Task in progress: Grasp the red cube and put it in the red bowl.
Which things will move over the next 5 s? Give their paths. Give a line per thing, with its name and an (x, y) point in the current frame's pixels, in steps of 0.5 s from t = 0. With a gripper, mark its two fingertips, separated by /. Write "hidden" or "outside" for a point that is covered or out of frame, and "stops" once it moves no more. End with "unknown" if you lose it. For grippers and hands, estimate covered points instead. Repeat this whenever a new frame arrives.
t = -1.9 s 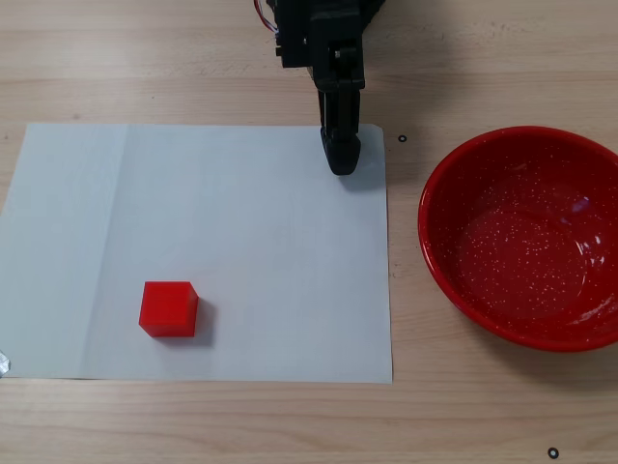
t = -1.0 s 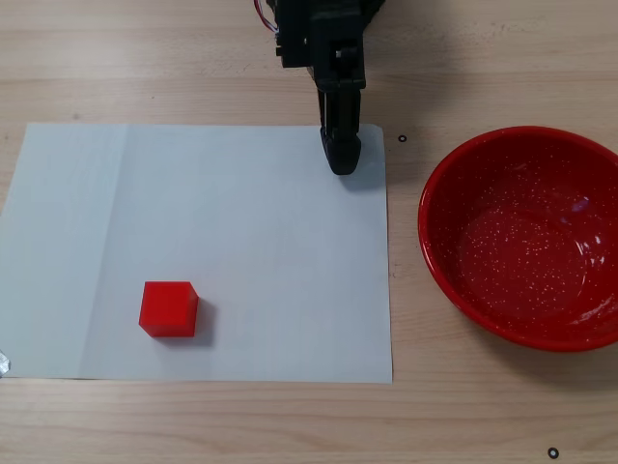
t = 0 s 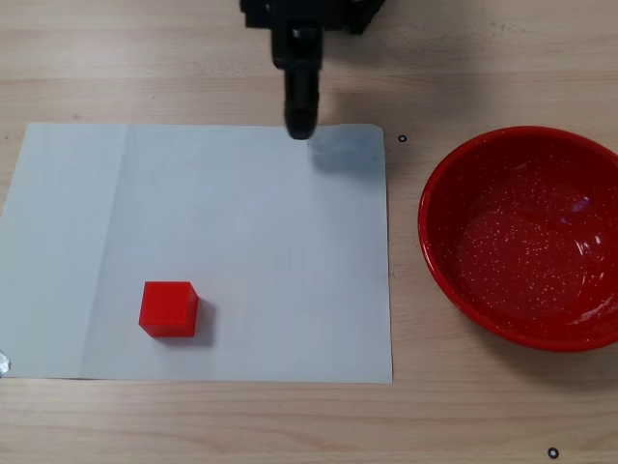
black robot gripper: (300, 135)/(301, 130) (262, 118)/(264, 114) (223, 150)/(227, 145) (179, 204)/(184, 197) (166, 259)/(173, 243) (161, 301)/(174, 249) (156, 343)/(175, 255) (167, 370)/(185, 267) (162, 374)/(182, 274) (166, 364)/(182, 279) (163, 350)/(178, 275)

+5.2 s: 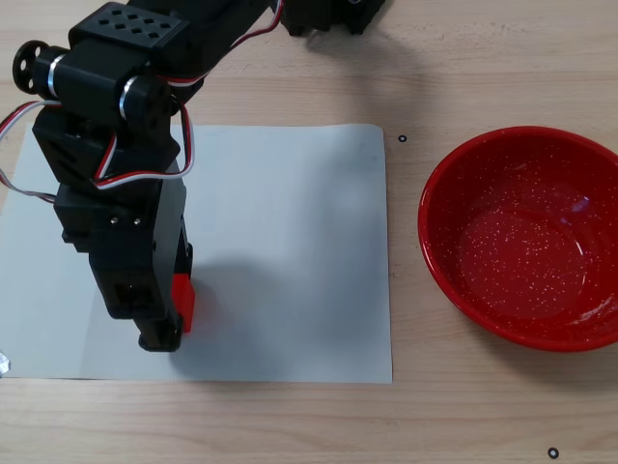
red cube: (165, 303) (174, 281) (211, 218) (275, 205) (432, 209) (529, 207) (546, 265) (547, 276) stops
black robot gripper: (161, 344)/(176, 274) (169, 323)/(183, 251) (212, 259)/(221, 189) (284, 240)/(278, 178) (463, 242)/(412, 174) (570, 235)/(502, 186) (581, 234)/(509, 191) (544, 205)/(530, 196) (480, 187)/(470, 179) (417, 170)/(409, 162) (363, 160)/(358, 153)

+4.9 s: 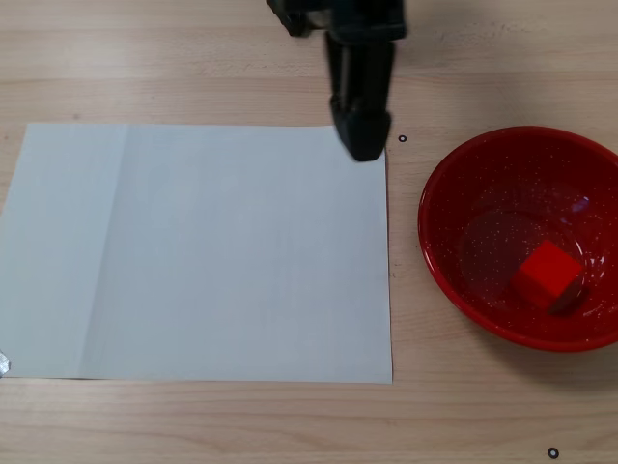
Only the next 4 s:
black robot gripper: (366, 156)/(361, 149) (351, 175)/(348, 168) (335, 195)/(334, 188) (338, 180)/(338, 174) (341, 172)/(340, 166) stops

